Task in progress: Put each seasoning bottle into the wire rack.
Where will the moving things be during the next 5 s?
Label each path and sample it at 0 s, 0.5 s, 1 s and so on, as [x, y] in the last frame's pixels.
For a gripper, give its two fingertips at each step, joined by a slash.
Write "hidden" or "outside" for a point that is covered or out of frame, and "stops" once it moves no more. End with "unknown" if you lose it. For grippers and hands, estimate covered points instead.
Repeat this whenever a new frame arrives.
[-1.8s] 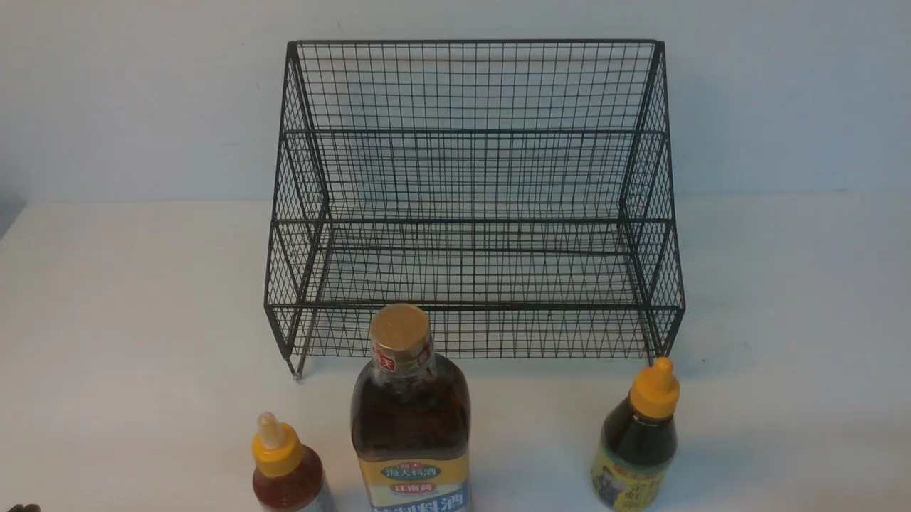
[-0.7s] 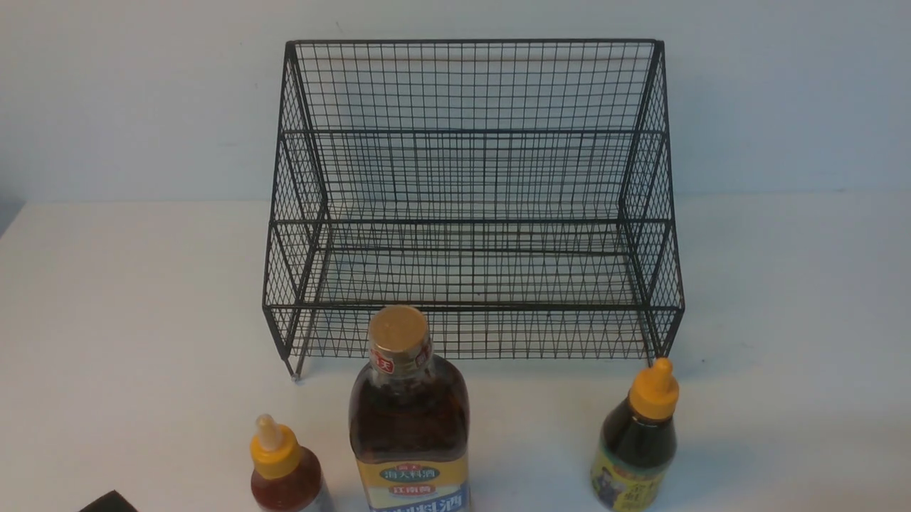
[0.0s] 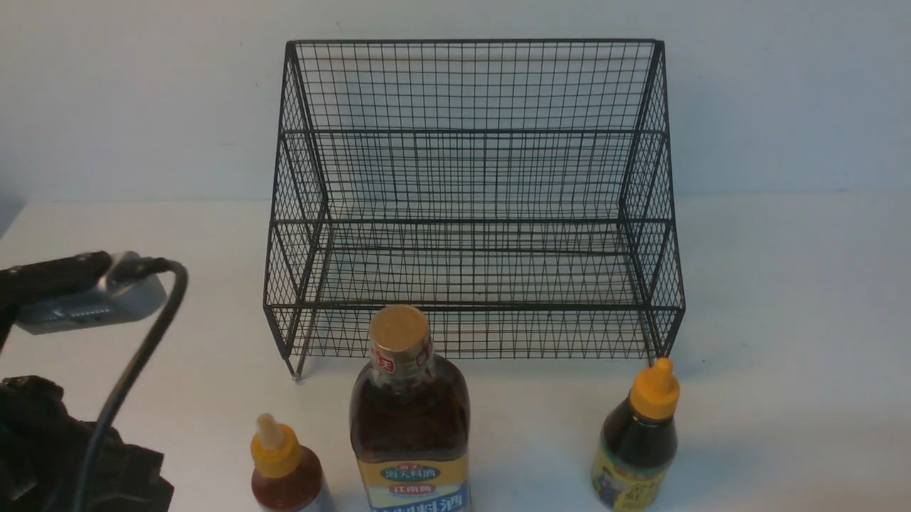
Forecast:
red sauce bottle with yellow cap: [289, 485] [289, 485] [289, 485] [289, 485] [289, 485] [282, 339] [299, 222] [321, 169] [297, 219] [295, 260] [299, 273]
robot's left gripper: [160, 508]/[160, 508] [205, 469]/[215, 470] [187, 448]/[259, 459] [234, 445]/[308, 457] [263, 453]/[301, 459] [232, 335]/[272, 344] [310, 109]/[350, 114] [279, 110]/[315, 111] [257, 172]/[293, 176] [265, 203]/[298, 208] [270, 220]/[302, 225]

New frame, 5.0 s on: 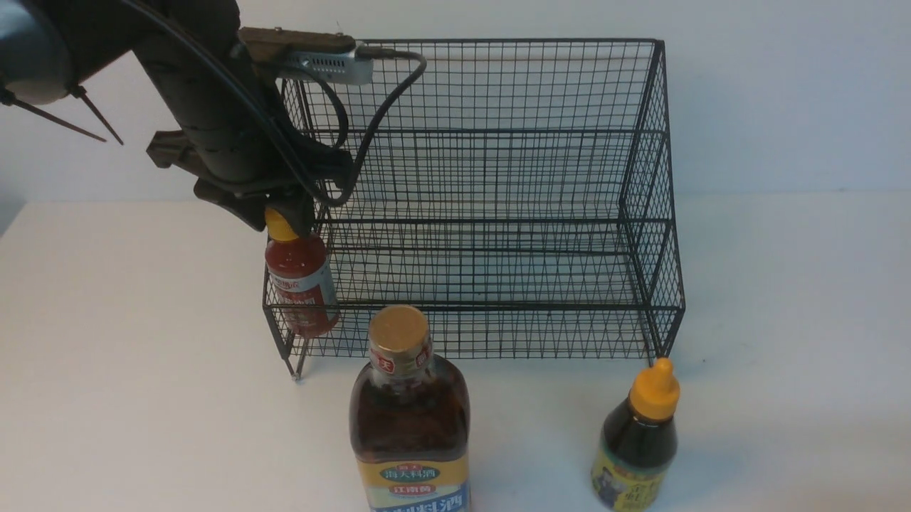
red sauce bottle with yellow cap: [299, 273] [310, 277] [315, 277] stops
large amber cooking wine bottle: [411, 444] [411, 444] [411, 444] [411, 444] [411, 444] [411, 444] [410, 441] [399, 404] [395, 263] [391, 149] [381, 89]
robot's left gripper: [270, 220]/[302, 225] [250, 207]/[300, 214] [235, 194]/[299, 203] [195, 105]/[241, 109] [317, 325]/[339, 328] [362, 313]/[453, 333] [399, 336]/[446, 347] [393, 283]/[443, 295] [380, 94]/[438, 101] outside outside

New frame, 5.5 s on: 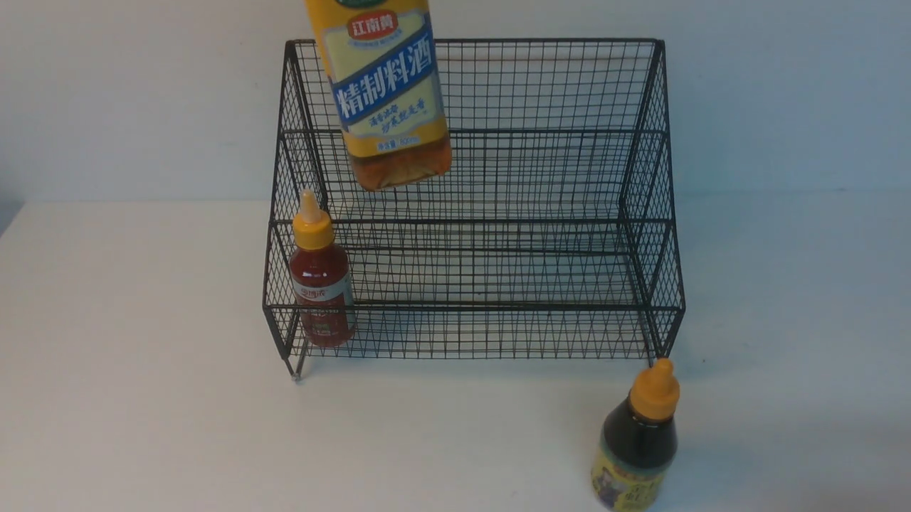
large amber cooking wine bottle: [372, 28] [374, 45] [364, 68] [349, 98] [327, 124] [325, 160] [323, 172] [319, 174] [323, 174] stops
robot's left gripper: outside outside outside outside outside [322, 32]/[356, 34] [309, 48]/[343, 52] [300, 59]/[335, 64] [276, 55]/[332, 64] outside outside

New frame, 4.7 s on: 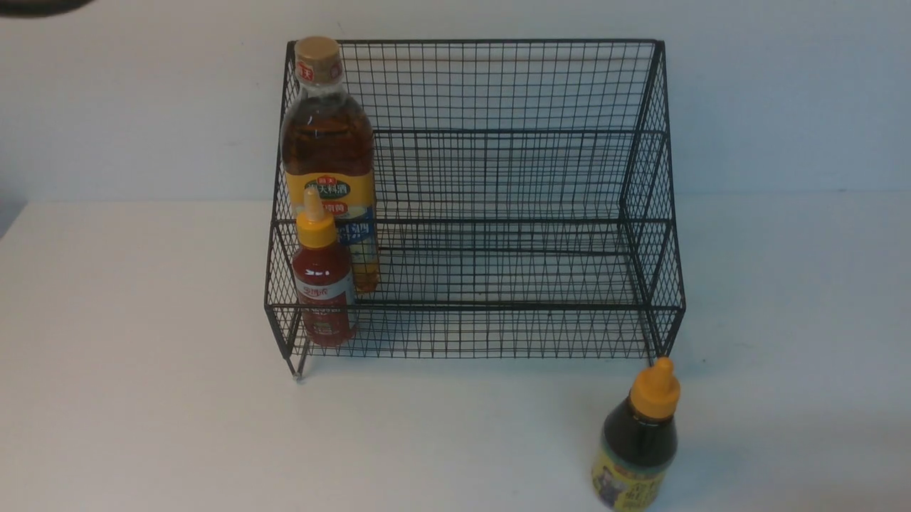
dark sauce bottle with orange cap: [638, 441] [638, 441] [638, 441] [638, 441] [638, 441] [638, 441] [632, 414] [627, 386] [637, 316] [657, 228] [645, 235]
robot's left gripper: outside outside outside outside outside outside outside outside [10, 412]/[10, 412] [17, 410]/[17, 410] [18, 397]/[18, 397]
robot's right gripper: outside outside outside outside [909, 320]/[910, 320] [709, 408]/[741, 400] [606, 410]/[676, 383] [635, 419]/[673, 404] [603, 222]/[646, 207] [675, 176]/[719, 167] [639, 161]/[679, 151]

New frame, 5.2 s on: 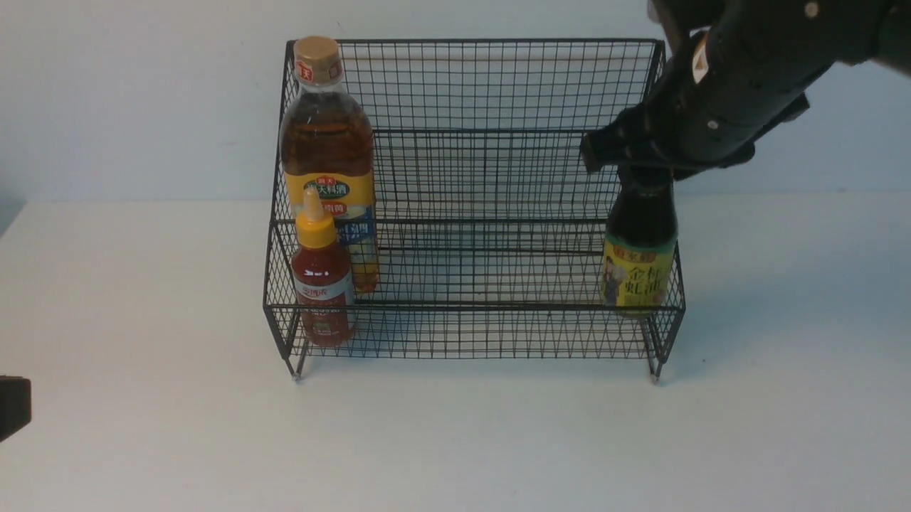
dark sauce bottle with orange cap: [641, 238] [642, 266] [639, 276] stops
robot's left gripper: [18, 397]/[18, 397] [18, 398]/[18, 398] [18, 402]/[18, 402] [17, 403]/[17, 403] [18, 403]/[18, 403] [18, 403]/[18, 403] [18, 414]/[18, 414] [19, 414]/[19, 414] [19, 415]/[19, 415] outside [36, 334]/[36, 334]
robot's right gripper: [630, 179]/[669, 169] [635, 215]/[674, 206] [633, 233]/[682, 224] [625, 126]/[708, 108] outside outside [901, 346]/[901, 346] outside outside outside outside

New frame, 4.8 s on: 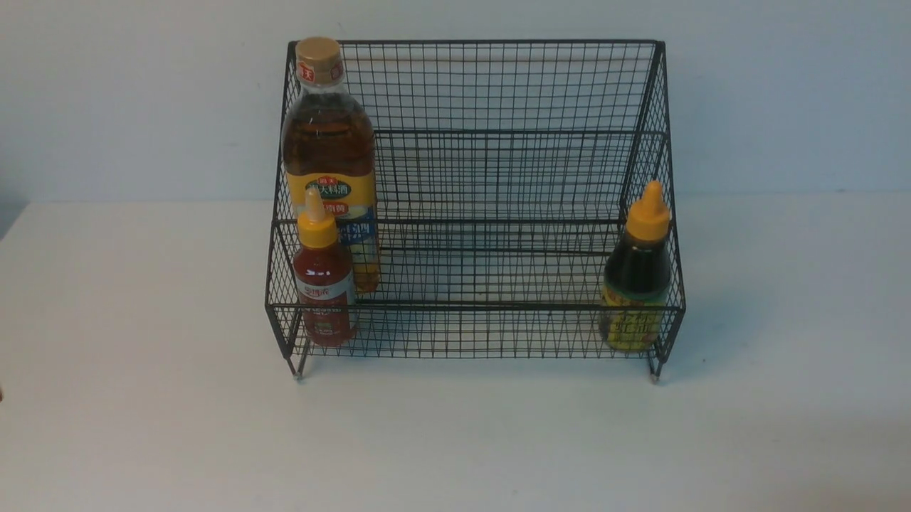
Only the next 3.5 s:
robot's left gripper: outside [78, 365]/[78, 365] [91, 414]/[91, 414] [37, 501]/[37, 501] outside stops

